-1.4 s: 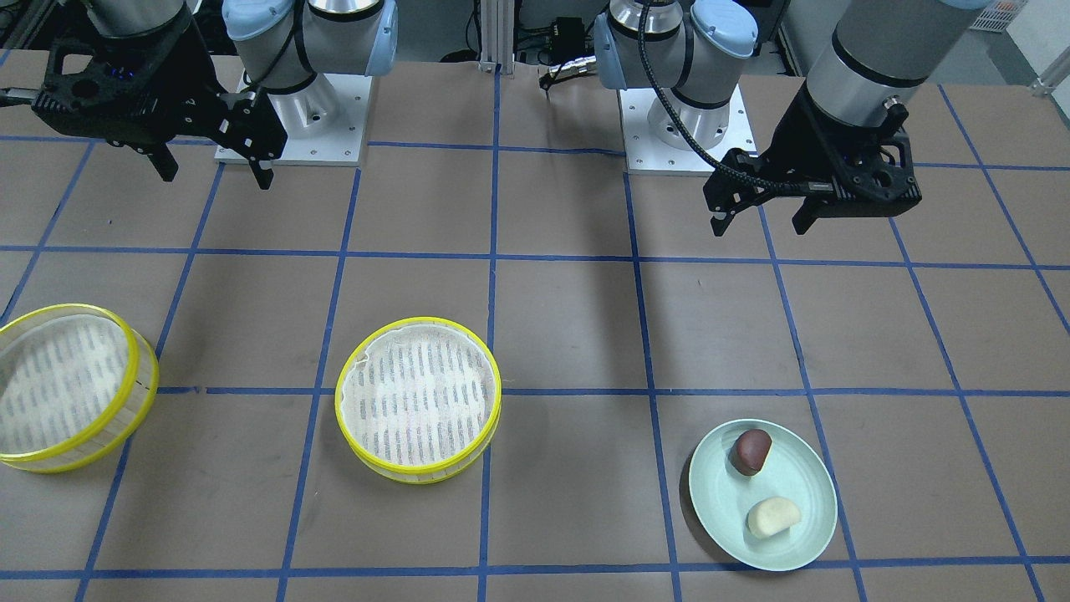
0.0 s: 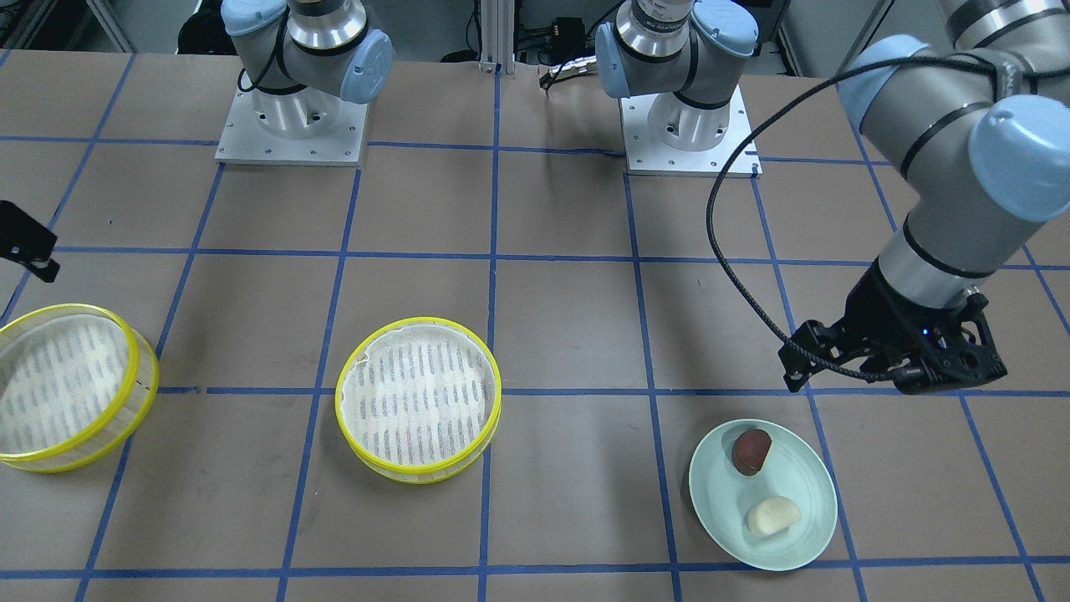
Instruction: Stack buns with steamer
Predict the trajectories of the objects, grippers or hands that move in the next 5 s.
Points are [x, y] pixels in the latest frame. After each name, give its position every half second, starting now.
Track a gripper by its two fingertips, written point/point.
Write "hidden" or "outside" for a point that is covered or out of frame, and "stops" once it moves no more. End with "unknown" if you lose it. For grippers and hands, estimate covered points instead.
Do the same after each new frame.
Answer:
yellow-rimmed steamer tray: [67, 388] [67, 388] [67, 388] [67, 388] [66, 387] [55, 375] [49, 368] [50, 369] [94, 365] [155, 359] [228, 360]
white bun: [772, 517] [772, 517] [772, 517] [777, 518] [790, 521] [700, 498] [602, 464] [495, 416] [461, 401] [455, 398] [451, 396]
robot's left gripper: [860, 377]/[790, 386] [852, 473]/[788, 487] [820, 506]/[762, 519] [794, 511]/[744, 521] [789, 527]/[776, 529] [741, 505]/[730, 509] [569, 459]/[561, 463] [450, 416]/[442, 419] [448, 392]/[407, 410] [505, 394]/[447, 417] [688, 403]/[622, 417]
robot's right gripper: [53, 273]/outside outside outside outside outside outside outside outside outside [35, 345]/[28, 344] [177, 340]/[170, 339]

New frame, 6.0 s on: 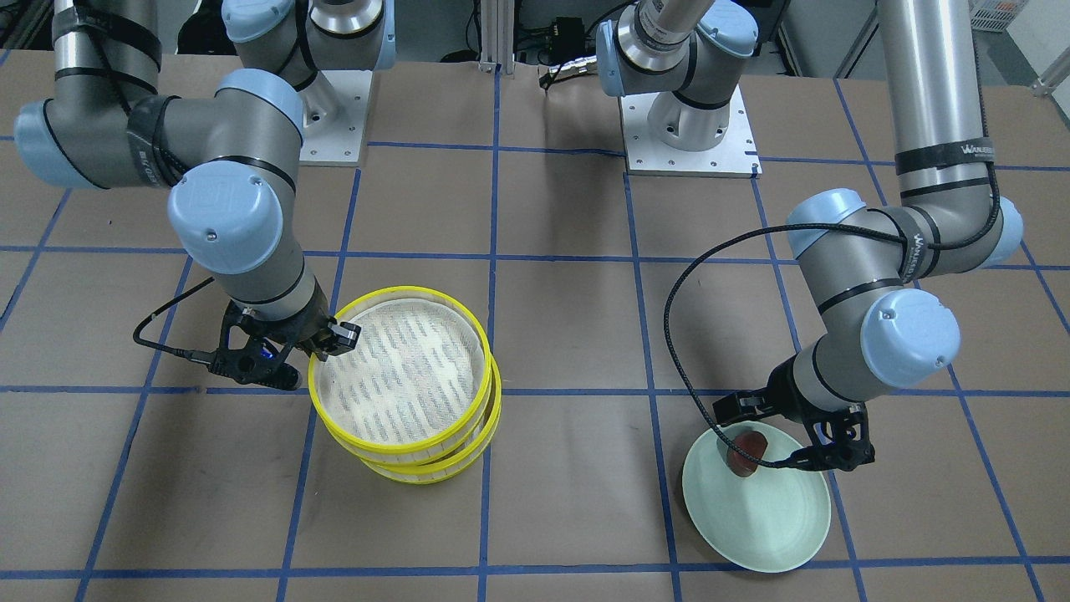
brown bun: [746, 451] [746, 452] [750, 454] [768, 467] [775, 470] [774, 464] [773, 459] [767, 458] [736, 451] [657, 430] [548, 398]
robot's left gripper: [780, 412]/[722, 420] [775, 433]/[719, 441] [763, 446]/[731, 451] [765, 458]/[757, 460] [778, 461]/[770, 463] [775, 449]/[768, 451] [769, 447]/[763, 449] [764, 446]/[758, 449] [746, 445]/[740, 447] [636, 420]/[630, 423] [502, 383]/[497, 386]
robot's right gripper: [324, 352]/[318, 351] [331, 355]/[325, 354] [333, 360]/[327, 358] [331, 362]/[325, 360] [342, 355]/[336, 354] [343, 355]/[337, 353] [341, 355]/[335, 353] [338, 355]/[330, 353] [345, 360]/[312, 351] [301, 310]/[225, 298] [276, 199]/[192, 191]

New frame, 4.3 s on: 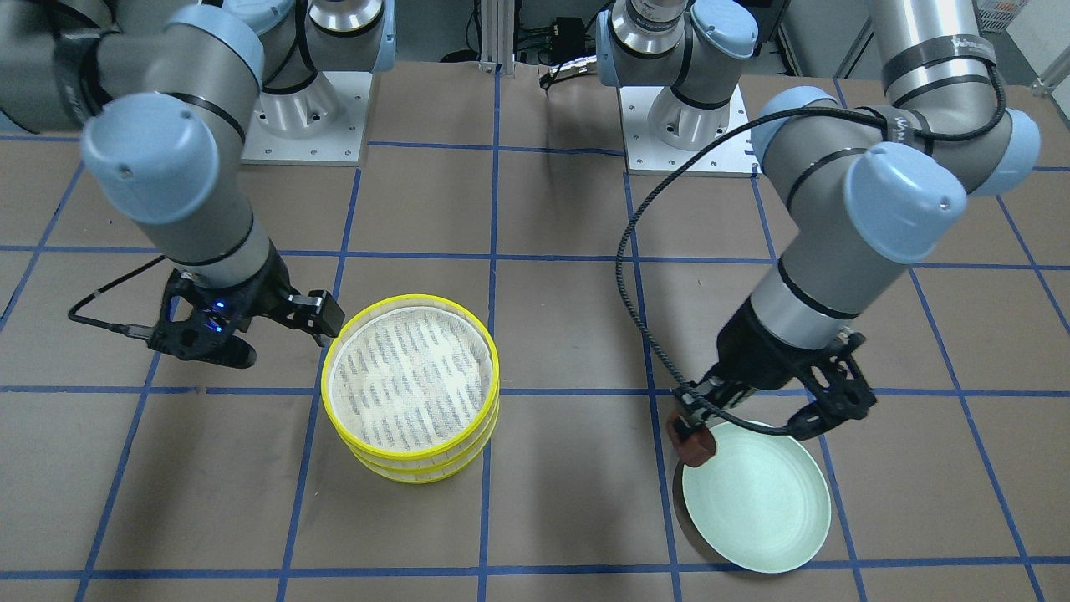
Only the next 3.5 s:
brown bun: [692, 440] [583, 408] [478, 377] [463, 350] stops
robot's left gripper: [685, 430]/[679, 433] [544, 401]/[538, 405] [453, 353]/[446, 357] [469, 333]/[422, 357] [488, 335]/[428, 357] [592, 361]/[524, 369] [729, 336]/[650, 340] [784, 276]/[704, 283]
robot's right gripper: [323, 339]/[255, 326] [277, 224]/[194, 214] [270, 199]/[183, 194] [270, 200]/[181, 197] [272, 199]/[183, 197] [273, 199]/[185, 197] [269, 203]/[180, 201] [267, 205]/[177, 203]

